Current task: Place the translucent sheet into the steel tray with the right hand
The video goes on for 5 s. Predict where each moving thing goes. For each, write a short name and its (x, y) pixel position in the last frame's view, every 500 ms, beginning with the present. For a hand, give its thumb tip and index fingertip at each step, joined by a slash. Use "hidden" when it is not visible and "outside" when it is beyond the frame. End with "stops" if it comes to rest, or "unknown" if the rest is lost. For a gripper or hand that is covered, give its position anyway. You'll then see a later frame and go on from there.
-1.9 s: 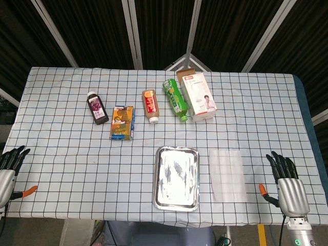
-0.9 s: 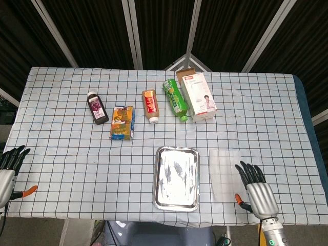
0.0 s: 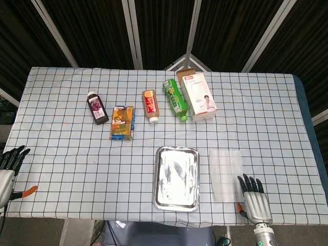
translucent white sheet: (228, 176) (228, 176) (228, 176) (227, 175) (226, 174) (225, 174) (224, 172) (215, 174) (185, 183) (171, 180) (173, 178)
right robot hand: (238, 203)/(238, 176) (243, 203)/(243, 176) (242, 202)/(243, 175) (240, 200)/(239, 177) (239, 200)/(238, 177) (237, 198)/(235, 181) (233, 191)/(231, 184) (222, 181)/(221, 180) (194, 183)/(193, 182) (182, 178)/(180, 176) (181, 182)/(179, 180)

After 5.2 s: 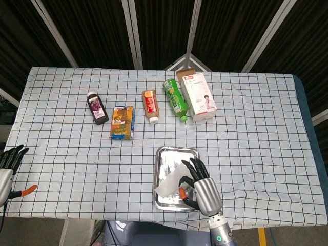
translucent white sheet: (174, 180) (186, 176) (184, 179) (181, 179) stops
right robot hand: (181, 188)/(179, 186) (188, 195)/(187, 192) (188, 198)/(185, 194) (186, 198)/(182, 194) (187, 199)/(181, 192) (187, 200)/(175, 185) (201, 194)/(186, 171) (201, 194)/(186, 173) (196, 197)/(181, 181) (195, 200)/(180, 184) (194, 199)/(179, 184)

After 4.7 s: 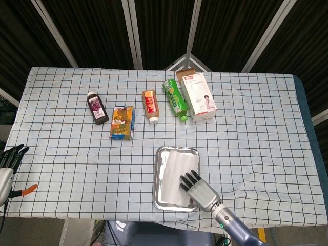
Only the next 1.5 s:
right robot hand: (195, 200)/(180, 184) (194, 199)/(179, 184) (195, 198)/(180, 183) (196, 191)/(179, 173)

